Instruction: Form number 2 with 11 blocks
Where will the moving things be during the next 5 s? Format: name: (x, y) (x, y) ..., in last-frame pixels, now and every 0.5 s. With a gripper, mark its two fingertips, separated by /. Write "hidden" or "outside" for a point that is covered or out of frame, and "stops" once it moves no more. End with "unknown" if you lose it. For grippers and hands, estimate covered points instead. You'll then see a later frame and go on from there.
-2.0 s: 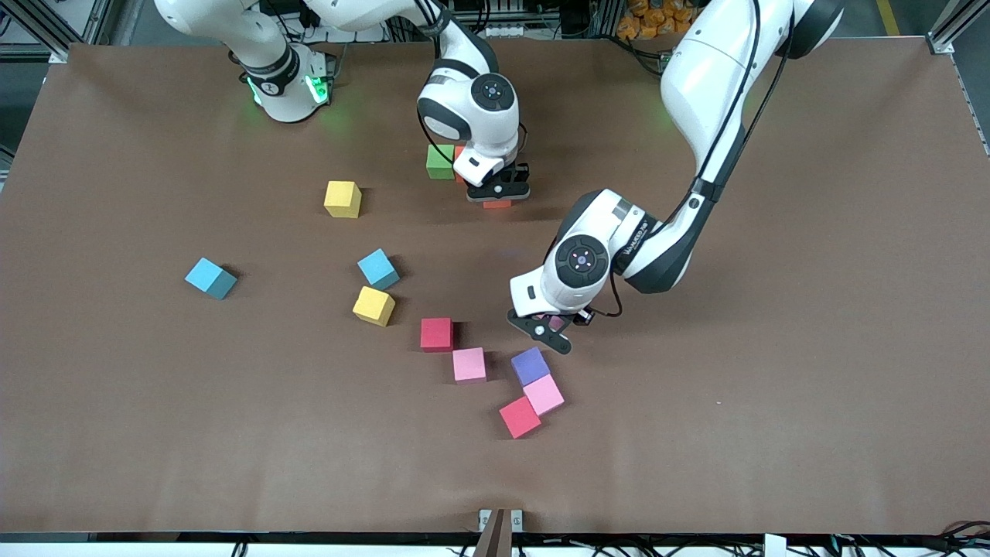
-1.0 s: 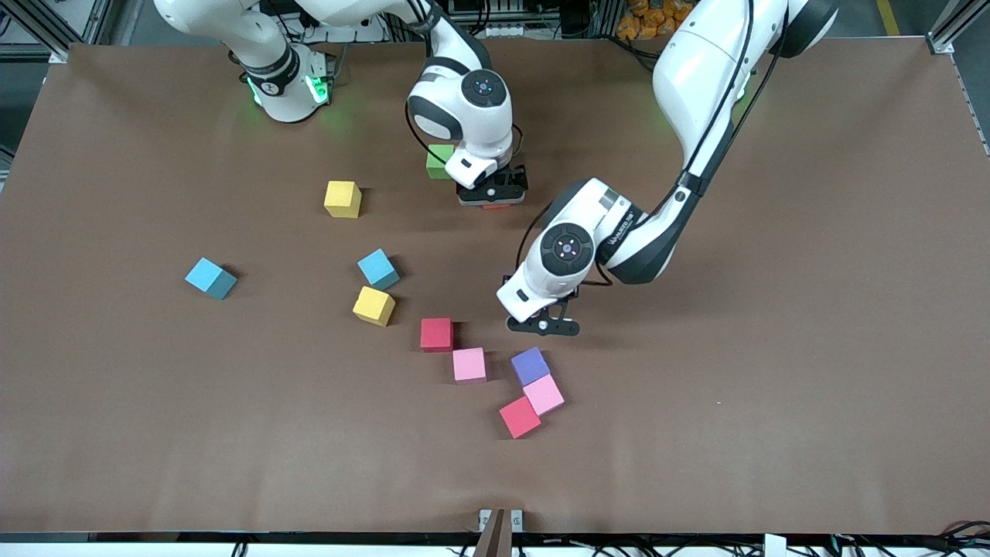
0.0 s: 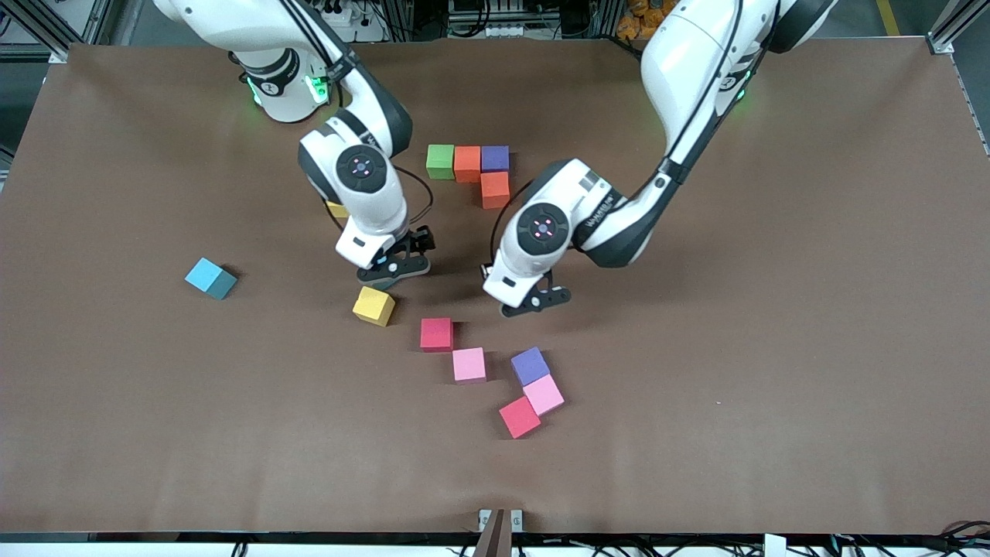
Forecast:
pink block 1: hidden hidden hidden (507, 236) (504, 232) (502, 228) (499, 223) (496, 219) stops
robot's left gripper: (499, 275)/(522, 269) (484, 252)/(506, 247) (492, 242)/(513, 235) (492, 234)/(514, 229) (492, 229)/(514, 225) (489, 227)/(511, 224) (484, 222)/(506, 219) stops
robot's right gripper: (377, 264)/(419, 255) (362, 277)/(401, 260) (362, 276)/(399, 258) (354, 273)/(389, 253) (357, 272)/(389, 251) (365, 270)/(384, 256) stops

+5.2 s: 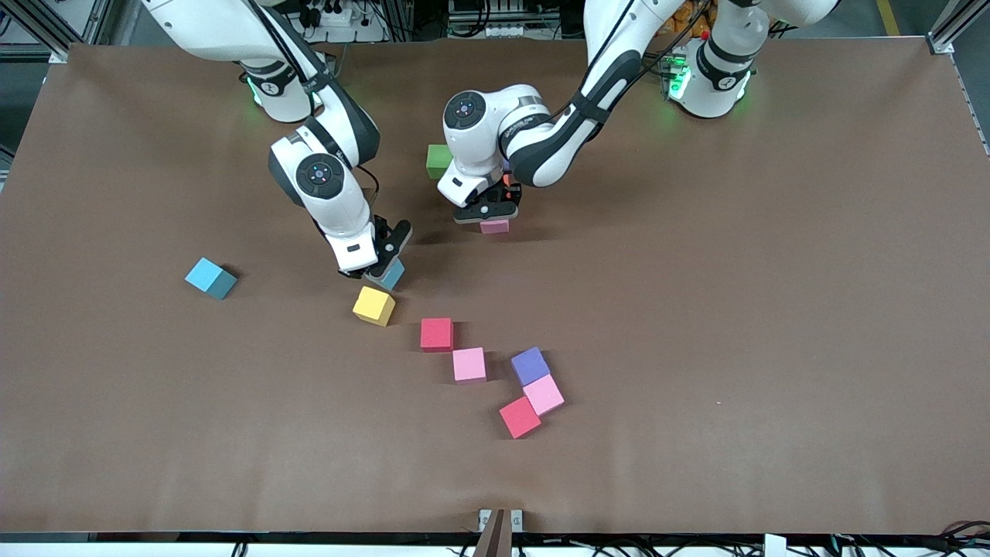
blue block: (385, 271) (387, 271) (404, 259) (431, 242) (454, 223) (464, 215) stops
robot's left gripper: (481, 215)/(503, 212) (474, 212)/(512, 208) (472, 212)/(511, 209) (501, 220)/(544, 219) (553, 219)/(601, 222) (568, 212)/(619, 217) stops
robot's right gripper: (367, 272)/(378, 255) (368, 272)/(379, 255) (378, 268)/(387, 250) (414, 247)/(419, 229) (442, 228)/(444, 210) (452, 222)/(453, 204) (453, 222)/(454, 204) (455, 223)/(456, 205) (456, 223)/(457, 205) (456, 228)/(459, 196) (458, 230)/(461, 195)

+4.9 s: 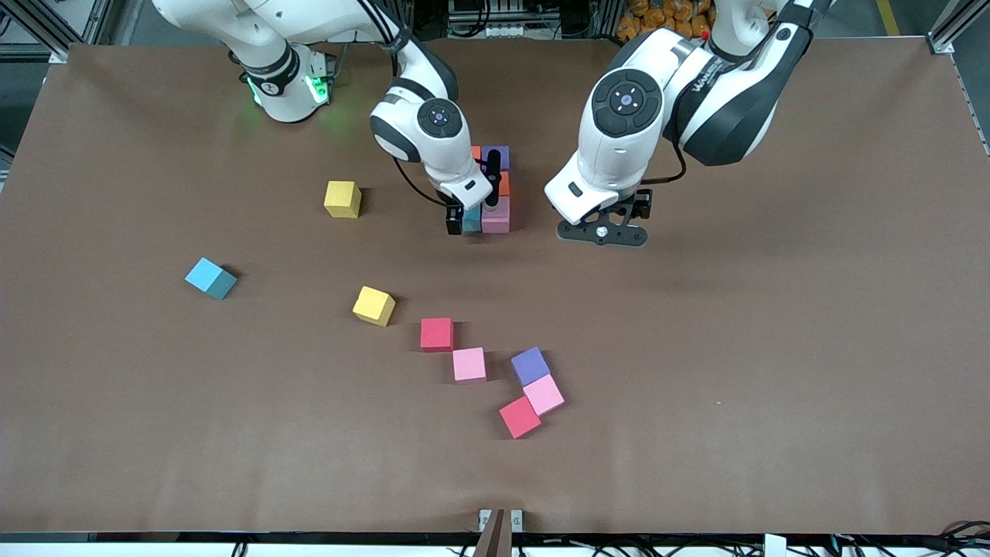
yellow block: (373, 306) (373, 306) (373, 306) (373, 306) (373, 306) (373, 306) (375, 306) (380, 303) (394, 293) (416, 267) (428, 240)
robot's left gripper: (572, 214)/(622, 219) (575, 223)/(625, 227) (540, 277)/(587, 286) (506, 304)/(552, 314) (517, 355)/(559, 358) (498, 360)/(536, 353) (509, 368)/(547, 358) (517, 369)/(557, 361) (517, 367)/(557, 359) (506, 368)/(545, 362) (507, 369)/(545, 363)
robot's right gripper: (457, 230)/(460, 195) (443, 231)/(451, 194) (385, 272)/(399, 234) (346, 306)/(362, 268) (349, 315)/(365, 277) (354, 315)/(371, 278) (355, 316)/(371, 279) (361, 310)/(368, 290) (382, 296)/(386, 277) (400, 272)/(402, 253) (413, 243)/(414, 224)

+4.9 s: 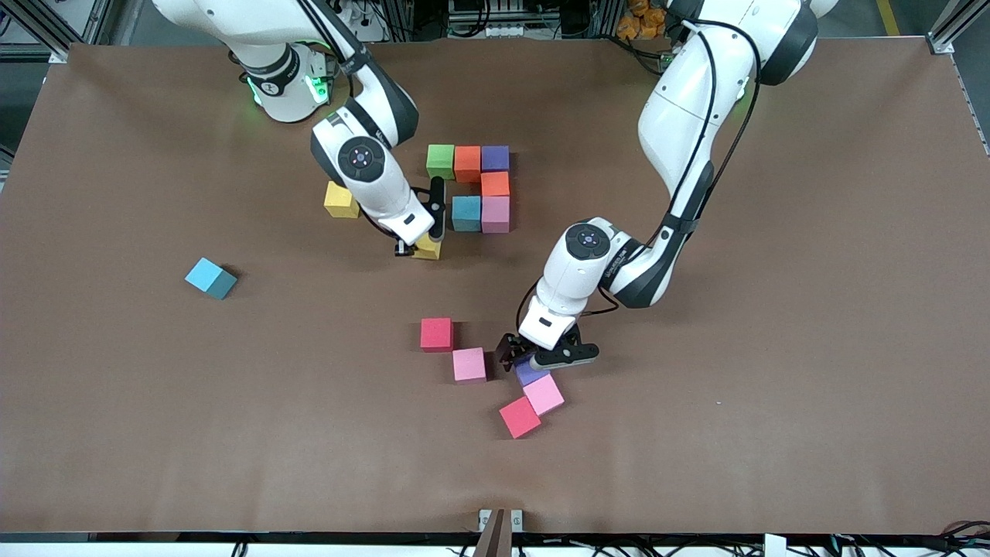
yellow block: (427, 243) (430, 230) (434, 223) (439, 216) (439, 216) (439, 218) (438, 218) (438, 218) (438, 218) hidden hidden
purple block: (531, 368) (531, 368) (531, 368) (532, 368) (528, 365) (523, 362) (506, 343) (481, 315) (461, 294) hidden hidden
robot's left gripper: (506, 369)/(545, 363) (510, 372)/(548, 365) (512, 372)/(547, 365) (515, 372)/(543, 367) (517, 373)/(540, 369) (514, 373)/(537, 368) (497, 351)/(521, 345) (458, 310)/(483, 307) (446, 296)/(472, 297) (435, 283)/(461, 287) (420, 253)/(445, 258)
robot's right gripper: (412, 248)/(413, 230) (416, 237)/(417, 219) (426, 227)/(426, 210) (427, 222)/(426, 204) (429, 220)/(428, 203) (429, 222)/(428, 200) (428, 227)/(427, 192) (417, 228)/(420, 191) (353, 261)/(369, 222) (271, 301)/(300, 264) (249, 311)/(287, 280)

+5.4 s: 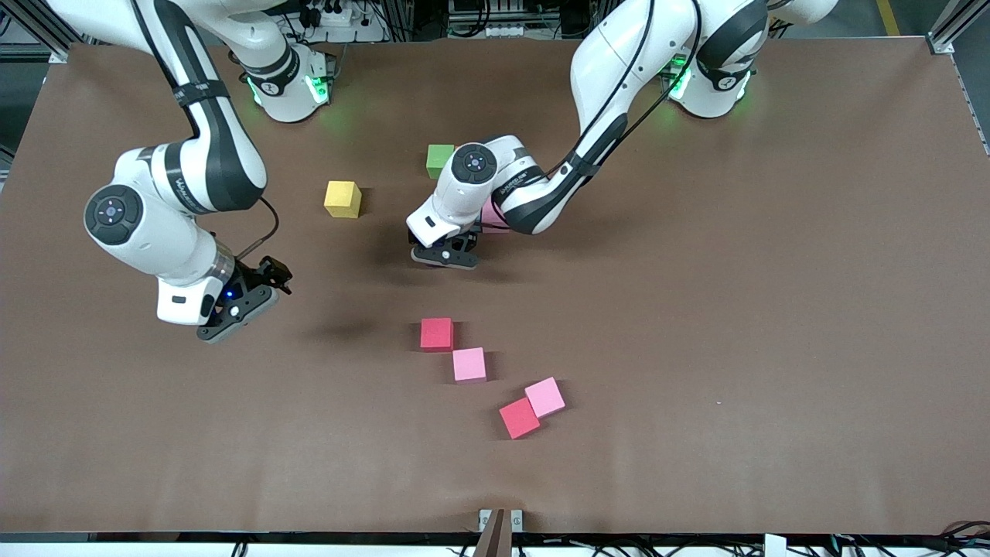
robot's left gripper: (421, 249)/(445, 253) (421, 246)/(445, 249) (421, 244)/(445, 248) (418, 239)/(456, 245) (417, 239)/(456, 245) (432, 235)/(475, 241) (496, 266)/(544, 267) (565, 298)/(615, 296) (603, 300)/(653, 299) (615, 301)/(665, 299) (599, 312)/(648, 320)
robot's right gripper: (246, 319)/(286, 292) (253, 324)/(293, 296) (256, 323)/(296, 295) (256, 324)/(296, 295) (256, 325)/(296, 297) (302, 332)/(343, 308) (370, 328)/(411, 313) (395, 339)/(437, 330) (418, 336)/(459, 332) (420, 336)/(455, 333) (425, 329)/(451, 325)

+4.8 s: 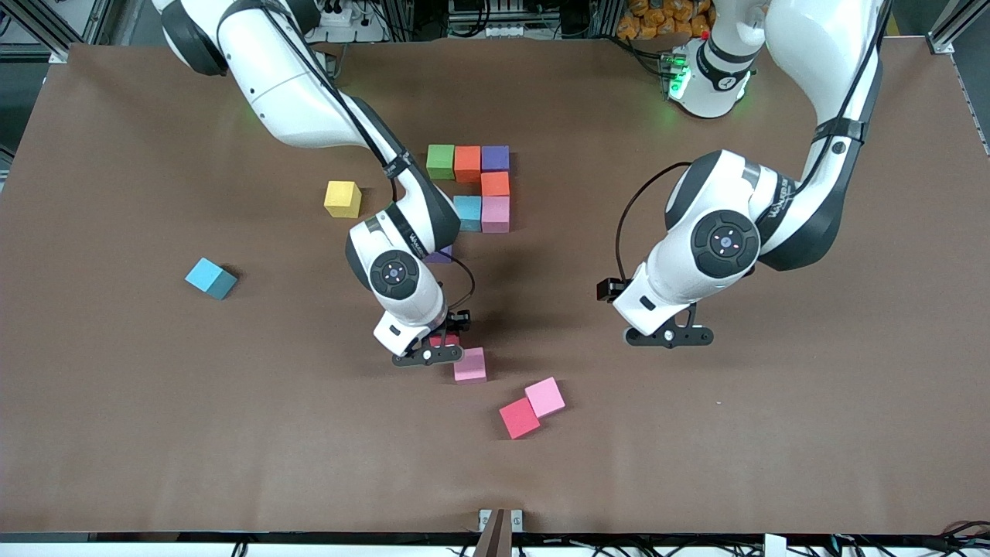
red block: (442, 333) (427, 308) (429, 291) (430, 278) (432, 274) stops
robot's left gripper: (609, 299)/(659, 299) (586, 334)/(631, 352) (583, 356)/(618, 390) (576, 371)/(606, 408) (553, 380)/(583, 416) (540, 383)/(570, 417) (535, 381)/(565, 415) (531, 378)/(560, 412) (529, 380)/(554, 409) (530, 387)/(548, 408) (524, 376)/(542, 398)
robot's right gripper: (430, 335)/(455, 332) (413, 310)/(439, 308) (407, 287)/(430, 285) (418, 280)/(440, 278) (421, 277)/(444, 275) (422, 274)/(444, 271) (424, 272)/(446, 269) (419, 271)/(450, 267) (414, 272)/(454, 267) (383, 262)/(425, 259) (358, 223)/(399, 223)

